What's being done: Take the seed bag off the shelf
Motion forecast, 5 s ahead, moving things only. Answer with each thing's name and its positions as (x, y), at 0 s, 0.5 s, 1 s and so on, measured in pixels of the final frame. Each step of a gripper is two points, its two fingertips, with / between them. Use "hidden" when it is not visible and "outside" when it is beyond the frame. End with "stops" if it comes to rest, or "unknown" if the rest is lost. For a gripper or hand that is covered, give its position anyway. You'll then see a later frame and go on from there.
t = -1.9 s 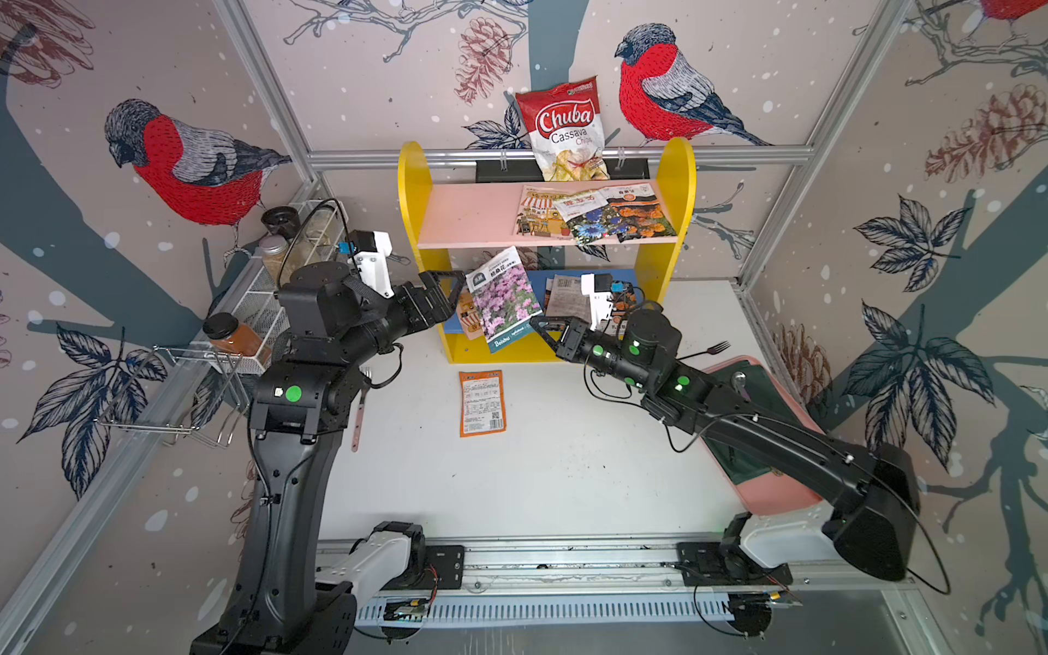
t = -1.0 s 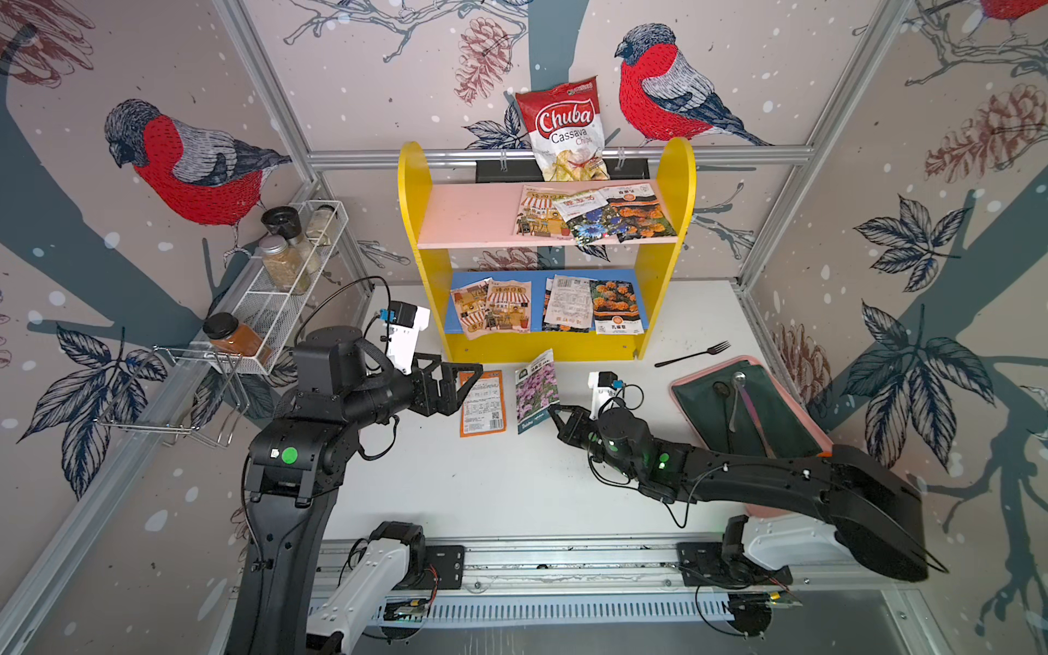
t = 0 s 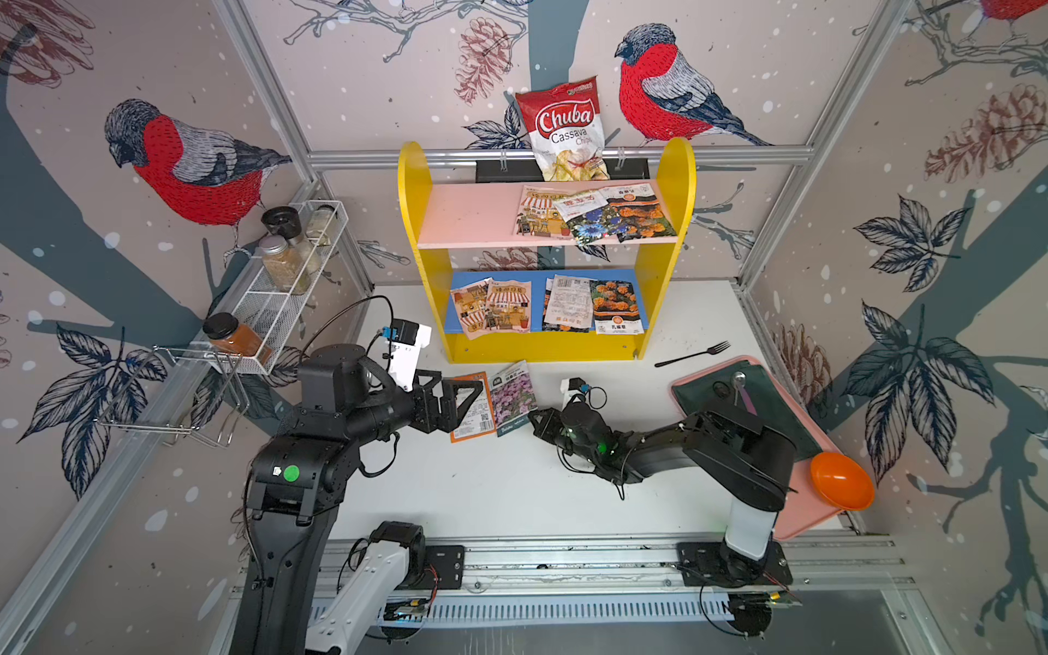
robot's left gripper: (443, 375)/(481, 385) (442, 375)/(481, 385) (442, 376)/(481, 386) (443, 376)/(482, 384) (444, 376)/(482, 384) (444, 375)/(483, 383) (446, 364)/(485, 368) (474, 327)/(508, 322) (497, 254)/(533, 241) (506, 226)/(531, 216) (505, 234)/(531, 223)
robot's right gripper: (530, 414)/(531, 415) (531, 411)/(532, 412) (524, 414)/(532, 419) (515, 401)/(549, 413) (508, 413)/(547, 416) (492, 421)/(531, 417) (506, 428)/(547, 420) (528, 399)/(570, 389) (581, 368)/(625, 363) (602, 362)/(646, 358) (620, 375)/(656, 360)

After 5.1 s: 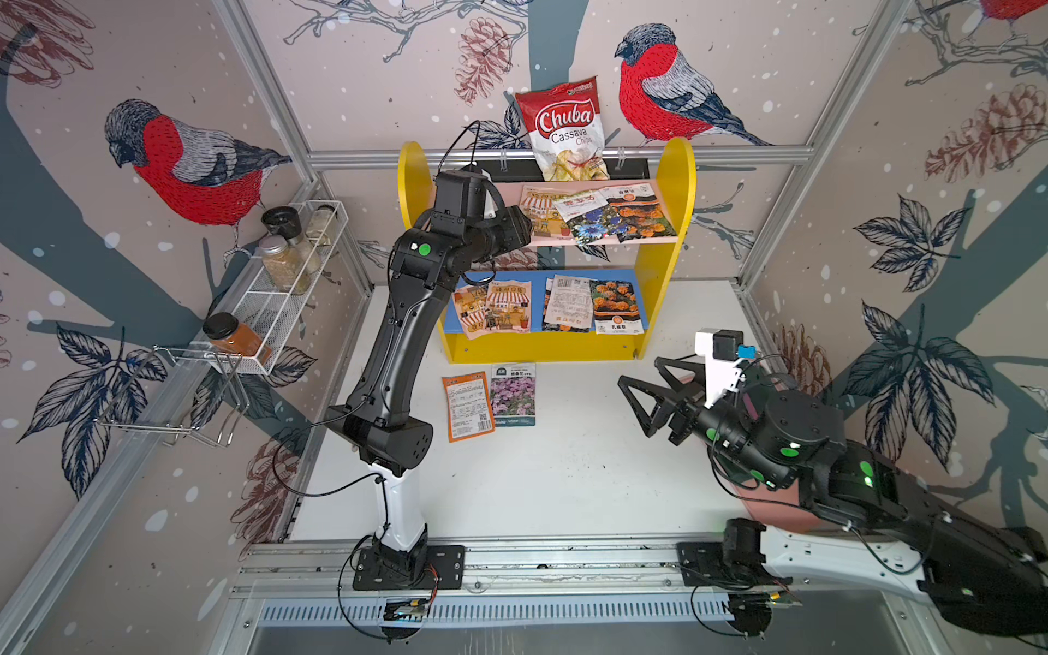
robot's left gripper: (505, 234)/(531, 223) (509, 228)/(534, 218) (514, 230)/(536, 219) (518, 232)/(531, 221) (524, 231)/(535, 220) (529, 232)/(530, 231) (522, 236)/(523, 235) (531, 242)/(559, 226) (502, 271)/(541, 260) (479, 295)/(518, 286) (474, 307)/(512, 297)
robot's right gripper: (621, 380)/(655, 361) (623, 382)/(657, 360) (627, 381)/(662, 360) (627, 385)/(661, 364) (631, 386)/(664, 365) (629, 385)/(662, 364) (625, 381)/(661, 362) (633, 321)/(681, 309) (593, 230)/(637, 221) (552, 215)/(587, 207) (536, 228)/(568, 223)

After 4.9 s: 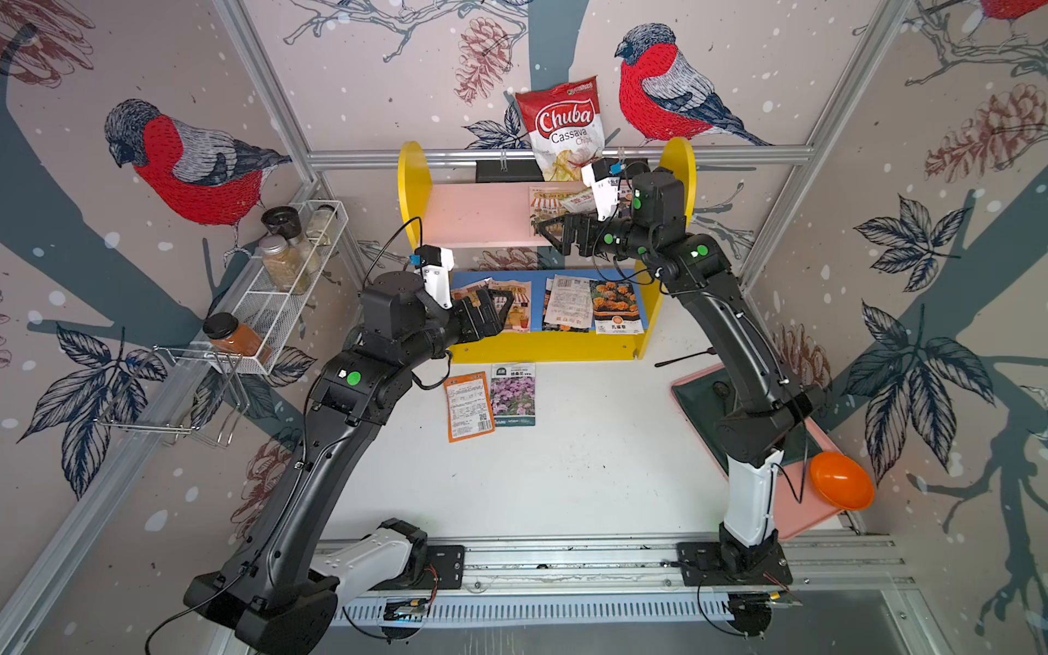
robot's left gripper: (473, 305)/(511, 296) (474, 304)/(512, 295) (475, 302)/(512, 292) (475, 300)/(512, 290) (476, 301)/(513, 291) (478, 303)/(514, 293) (477, 302)/(514, 295) (474, 304)/(512, 310) (469, 307)/(509, 316) stops
robot's right gripper: (538, 227)/(570, 221) (527, 231)/(560, 225) (523, 240)/(559, 230) (537, 238)/(576, 227) (532, 248)/(572, 234) (532, 251)/(573, 236) (574, 247)/(604, 256) (577, 235)/(589, 252) (562, 233)/(568, 247) (560, 235)/(563, 244) (564, 243)/(564, 244)

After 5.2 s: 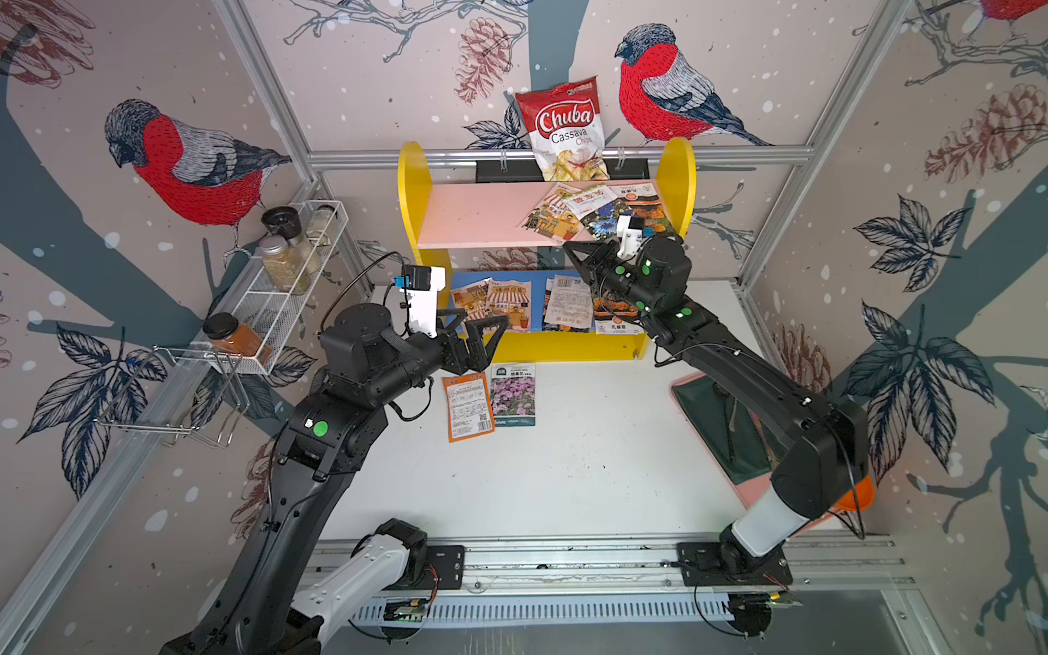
seed bag with striped awning picture: (558, 215) (562, 219) (560, 219) (557, 216) (554, 213) (541, 207) (533, 198) (529, 187) (529, 187) (519, 178) (534, 208)
blue flower seed bag: (603, 211) (603, 213) (603, 213) (600, 210) (598, 207) (587, 201) (583, 193) (586, 183) (596, 193) (603, 208) (606, 215)
robot's right gripper: (566, 244)/(566, 245) (570, 248)/(571, 251) (571, 238)/(576, 252) (565, 239)/(567, 245) (561, 237)/(561, 238) (548, 234)/(548, 236) (545, 227)/(545, 228) (542, 213)/(542, 215) (540, 213)/(540, 215) (532, 208)/(532, 209) (548, 242)/(549, 243)

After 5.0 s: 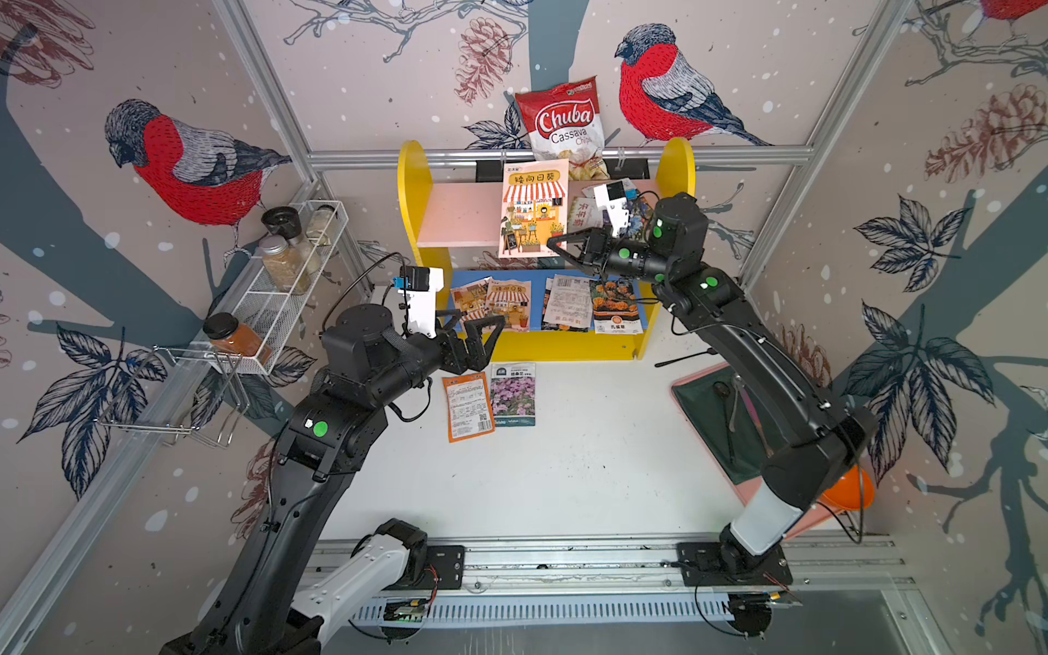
seed bag with striped awning picture: (534, 208) (556, 296) (570, 360) (570, 390) (558, 395) stops
robot's left gripper: (461, 312)/(503, 319) (466, 316)/(506, 329) (472, 352)/(508, 369) (470, 366)/(506, 383) (468, 373)/(504, 391) (469, 376)/(505, 392) (468, 376)/(505, 392) (468, 376)/(505, 392) (470, 375)/(506, 391) (479, 358)/(514, 369) (510, 314)/(542, 315)
robot's right gripper: (548, 242)/(549, 243) (576, 329)/(577, 329) (586, 400)/(587, 400) (580, 415)/(581, 415) (570, 416)/(571, 416) (565, 413)/(566, 414) (562, 409)/(565, 410) (558, 408)/(576, 412) (557, 412)/(593, 411) (573, 377)/(606, 377) (630, 329)/(665, 330)

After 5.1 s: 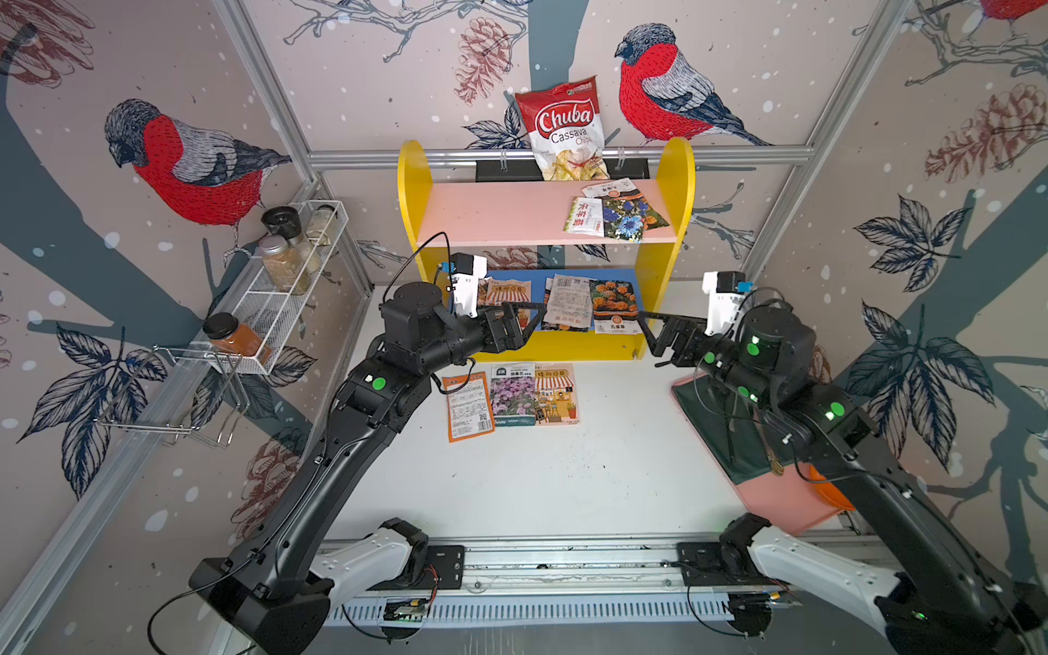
blue flower seed bag: (606, 216) (606, 216) (606, 216) (605, 216) (604, 215) (604, 215) (605, 215) (591, 223) (567, 247) (557, 257) (553, 251)
robot's left gripper: (513, 310)/(545, 309) (519, 299)/(550, 297) (518, 302)/(549, 301) (518, 307)/(548, 306) (518, 309)/(548, 308) (519, 310)/(545, 306) (517, 304)/(532, 294) (533, 290)/(528, 273) (538, 281)/(529, 264) (533, 270)/(532, 268) (528, 262)/(528, 261)
robot's right gripper: (638, 315)/(672, 319) (648, 258)/(659, 268) (642, 237)/(648, 247) (636, 231)/(640, 241) (634, 231)/(636, 236) (631, 229)/(632, 230) (630, 227)/(630, 227) (619, 250)/(619, 250) (596, 274)/(596, 273) (595, 284)/(595, 283) (595, 291)/(595, 278)

